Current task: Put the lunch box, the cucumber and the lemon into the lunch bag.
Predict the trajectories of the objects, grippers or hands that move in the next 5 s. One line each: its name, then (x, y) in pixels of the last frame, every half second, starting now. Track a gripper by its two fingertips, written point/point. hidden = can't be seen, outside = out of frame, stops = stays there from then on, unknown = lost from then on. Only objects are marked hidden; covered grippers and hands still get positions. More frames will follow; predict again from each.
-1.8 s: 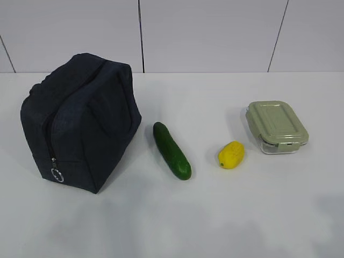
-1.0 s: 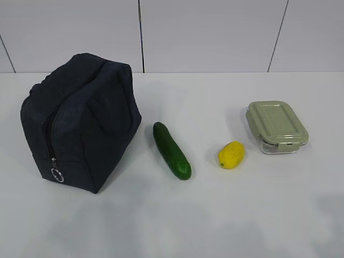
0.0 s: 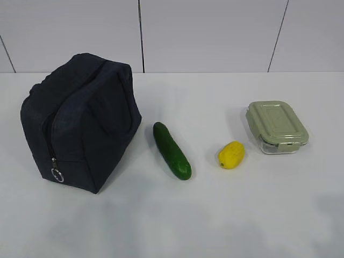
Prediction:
robot's right gripper: outside outside outside outside (327, 43)/outside (321, 56)/(334, 63) (313, 75)/(325, 85) (306, 111)/(317, 118) (297, 108)/(307, 117) (295, 101)/(304, 111) (293, 108)/(302, 117)

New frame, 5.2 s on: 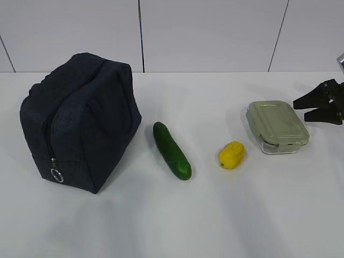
lunch box with green lid: (277, 127) (277, 127) (277, 127) (276, 127) (276, 127) (273, 127) (271, 127) (270, 126) (269, 126) (265, 127) (263, 127)
robot's right gripper: (293, 107)/(302, 117) (292, 108)/(301, 118) (287, 113)/(297, 124) (278, 117)/(288, 128) (278, 119)/(288, 129) (279, 120)/(287, 128) (279, 120)/(287, 128) (278, 119)/(286, 128) (274, 118)/(284, 129) (270, 122)/(277, 133) (270, 122)/(276, 132)

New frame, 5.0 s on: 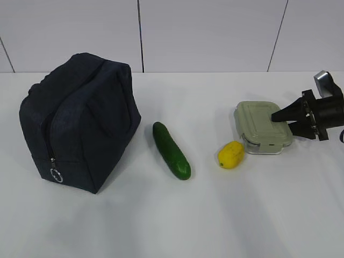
lunch box with green lid: (263, 127) (263, 127) (263, 127) (263, 127) (264, 126) (266, 124) (266, 121) (266, 118) (267, 113) (268, 109) (268, 106)
robot's left gripper: outside outside outside outside outside outside outside outside outside (8, 88)/(28, 81) (36, 107)/(53, 100)
robot's right gripper: (270, 122)/(276, 132) (270, 122)/(276, 131) (270, 122)/(276, 131) (270, 122)/(275, 131) (271, 120)/(277, 129) (273, 118)/(279, 127) (272, 116)/(278, 125) (274, 107)/(280, 117) (276, 100)/(281, 110) stops

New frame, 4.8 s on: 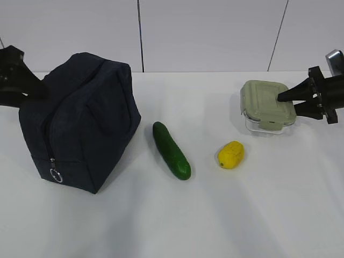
dark blue lunch bag: (81, 123) (81, 123) (83, 121) (86, 116) (96, 114) (106, 112) (106, 112) (107, 113) (108, 114) (107, 116) (103, 120)
lunch box with green lid: (268, 108) (269, 105) (250, 106) (224, 90) (196, 66) (168, 43) (140, 38) (136, 54) (134, 70) (130, 90) (120, 106)
robot's left gripper: (32, 100)/(49, 92) (40, 107)/(50, 104) (52, 103)/(52, 103) (57, 97)/(57, 97) (84, 94)/(84, 94) (88, 92)/(88, 92) (88, 92)/(88, 92) (88, 92)/(88, 92) (93, 89)/(93, 89) (98, 88)/(98, 88) (103, 91)/(103, 91)
robot's right gripper: (276, 100)/(281, 110) (276, 98)/(282, 108) (257, 99)/(263, 109) (232, 83)/(237, 94) (213, 62)/(218, 75) (176, 37)/(181, 51) (149, 30)/(154, 47) (134, 37)/(141, 53) (143, 65)/(152, 75) (133, 81)/(143, 90) (116, 100)/(127, 107)

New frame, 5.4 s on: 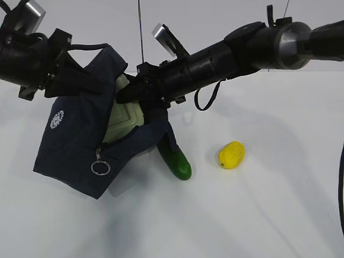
dark blue lunch bag: (101, 123) (96, 123) (91, 123) (86, 123) (80, 122) (77, 122) (77, 121) (79, 120) stops
lunch box with green lid: (114, 111) (109, 123) (104, 130) (96, 130) (89, 130) (85, 130) (85, 130) (89, 130) stops
green cucumber: (171, 151) (171, 151) (171, 151) (171, 151) (171, 151) (171, 151) (171, 151) (171, 151) (173, 148) (170, 120) (156, 83)
robot's left gripper: (105, 91)/(105, 91) (98, 101)/(98, 101) (79, 91)/(79, 91) (60, 97)/(60, 97) (57, 100)/(57, 100) (57, 100)/(57, 100) (58, 98)/(58, 98) (62, 97)/(62, 96) stops
robot's right gripper: (113, 101)/(124, 106) (105, 97)/(118, 104) (135, 91)/(148, 90) (161, 105)/(175, 101) (159, 131)/(175, 126) (155, 137)/(172, 133) (154, 147)/(171, 143) (153, 150)/(170, 147) (157, 149)/(166, 147) (163, 124)/(172, 122) (144, 65)/(154, 68)

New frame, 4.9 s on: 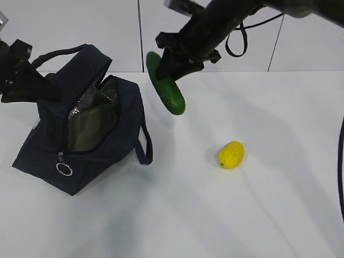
green cucumber: (165, 83) (127, 81) (112, 97) (107, 108) hidden hidden hidden hidden hidden hidden hidden
robot's left gripper: (62, 98)/(62, 98) (62, 98)/(62, 98) (65, 94)/(65, 94) (66, 96)/(66, 96) (61, 103)/(61, 103) (60, 104)/(60, 104) (59, 104)/(60, 104) (60, 103)/(60, 103) stops
robot's right gripper: (152, 78)/(162, 80) (116, 70)/(126, 77) (100, 86)/(109, 95) (95, 82)/(109, 94) (121, 94)/(135, 98) (168, 80)/(184, 80) (202, 125)/(222, 124) (209, 127)/(230, 128) (218, 124)/(249, 127) (216, 142)/(246, 146) (214, 152)/(243, 156)

